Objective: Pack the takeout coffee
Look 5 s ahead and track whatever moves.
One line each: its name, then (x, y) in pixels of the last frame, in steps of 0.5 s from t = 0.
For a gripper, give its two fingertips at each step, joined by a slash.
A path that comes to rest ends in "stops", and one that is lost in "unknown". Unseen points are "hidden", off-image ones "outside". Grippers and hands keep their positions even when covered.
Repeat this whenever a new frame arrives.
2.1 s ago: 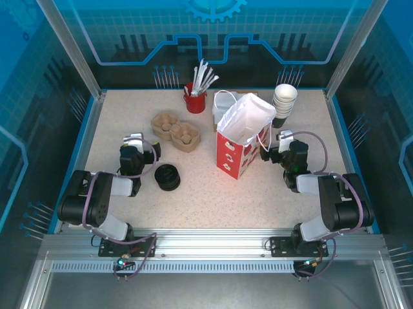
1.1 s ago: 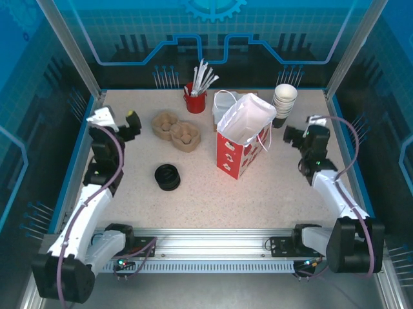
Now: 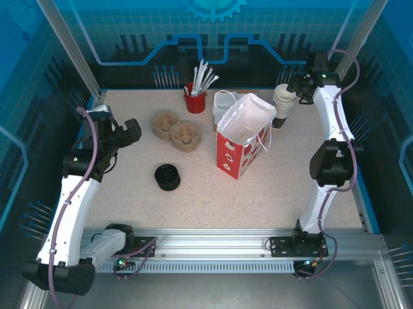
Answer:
green paper cup: (285, 98) (285, 98) (285, 98) (283, 97) (288, 101) (298, 110) (293, 133) (265, 162) (237, 170) (210, 178) (199, 180)
robot's left gripper: (107, 135)/(133, 126) (107, 135)/(133, 126) (107, 136)/(132, 127) (106, 137)/(132, 127) (106, 134)/(132, 125) (112, 132)/(137, 125) (120, 145)/(144, 137) (129, 163)/(151, 154) (136, 170)/(156, 160) (140, 171)/(158, 162) (146, 174)/(161, 166)
robot's right gripper: (292, 89)/(305, 95) (294, 90)/(299, 93) (294, 91)/(299, 94) (293, 94)/(293, 94) (298, 84)/(299, 84) (318, 77)/(318, 77) (312, 134)/(313, 134) (271, 165)/(271, 165) (235, 180)/(235, 180) (214, 178)/(215, 178) (208, 171)/(208, 171)

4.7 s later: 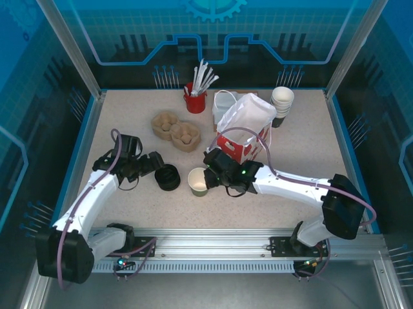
black cup lid: (166, 174) (166, 174) (166, 174) (166, 174) (167, 174) (166, 170) (169, 164) (176, 158) (183, 160) (185, 160) (188, 159)
robot's left gripper: (141, 172)/(159, 163) (148, 175)/(163, 169) (150, 176)/(164, 171) (153, 175)/(162, 172) (155, 175)/(161, 174) (155, 174)/(158, 173) (154, 162)/(156, 162) (165, 159)/(166, 159) (172, 160)/(174, 160) (173, 159)/(175, 159) (175, 156)/(176, 156)
robot's right gripper: (209, 174)/(209, 173) (209, 172)/(209, 172) (208, 172)/(210, 172) (204, 173)/(212, 170) (204, 167)/(213, 164) (204, 165)/(212, 163) (197, 160)/(206, 158) (188, 156)/(199, 154) (190, 158)/(199, 156) (194, 155)/(198, 155) (196, 153)/(201, 153)

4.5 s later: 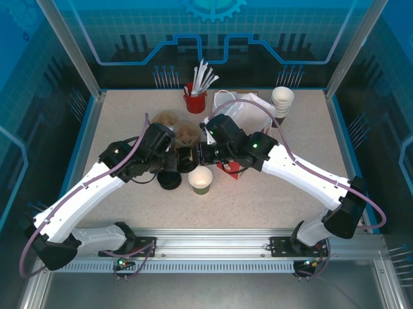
black cup lid: (185, 160) (188, 159) (190, 158) (198, 160) (209, 164) (216, 167) stops
robot's left gripper: (173, 159)/(175, 159) (175, 156)/(176, 156) (177, 156)/(178, 156) (175, 150)/(187, 154) (200, 169)/(206, 186) (209, 166)/(211, 180) (210, 168)/(211, 178) (208, 168)/(209, 179) (207, 168)/(207, 176) (207, 170)/(207, 174) (206, 172)/(206, 174)
robot's right gripper: (194, 155)/(198, 155) (196, 153)/(200, 153) (197, 155)/(199, 155) (206, 157)/(208, 157) (222, 162)/(224, 162) (224, 167)/(225, 168) stops

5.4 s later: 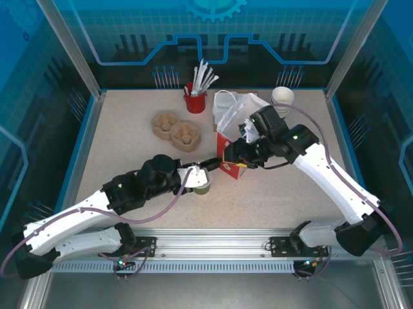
black cup lid: (210, 164) (205, 166) (202, 171) (200, 173) stops
robot's left gripper: (200, 168)/(200, 169) (195, 169)/(196, 170) (193, 175)/(194, 176) (190, 173)/(191, 174) (189, 176)/(190, 177) (188, 176)/(192, 176) (185, 179)/(190, 179) (186, 178)/(192, 178) (187, 179)/(193, 179) (187, 176)/(194, 176) (187, 166)/(196, 167)
robot's right gripper: (224, 160)/(233, 163) (231, 165)/(240, 167) (231, 170)/(240, 173) (224, 177)/(232, 178) (223, 177)/(231, 178) (222, 184)/(229, 185) (220, 182)/(229, 185) stops

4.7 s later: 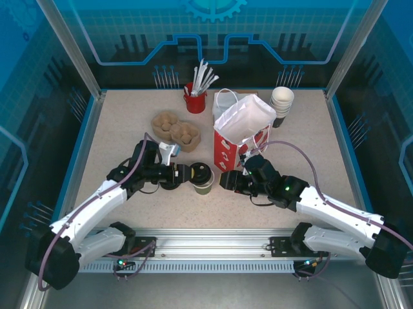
green paper cup: (203, 180) (203, 180) (203, 180) (206, 183) (209, 184) stops
black cup lid: (199, 174) (199, 174) (199, 174) (204, 176) (208, 178) stops
robot's left gripper: (185, 172)/(193, 173) (188, 164)/(197, 166) (190, 165)/(200, 167) (195, 168)/(204, 172) (199, 172)/(208, 176) (203, 176)/(211, 180) (191, 166)/(203, 170) (194, 172)/(202, 172) (197, 174)/(204, 175) stops

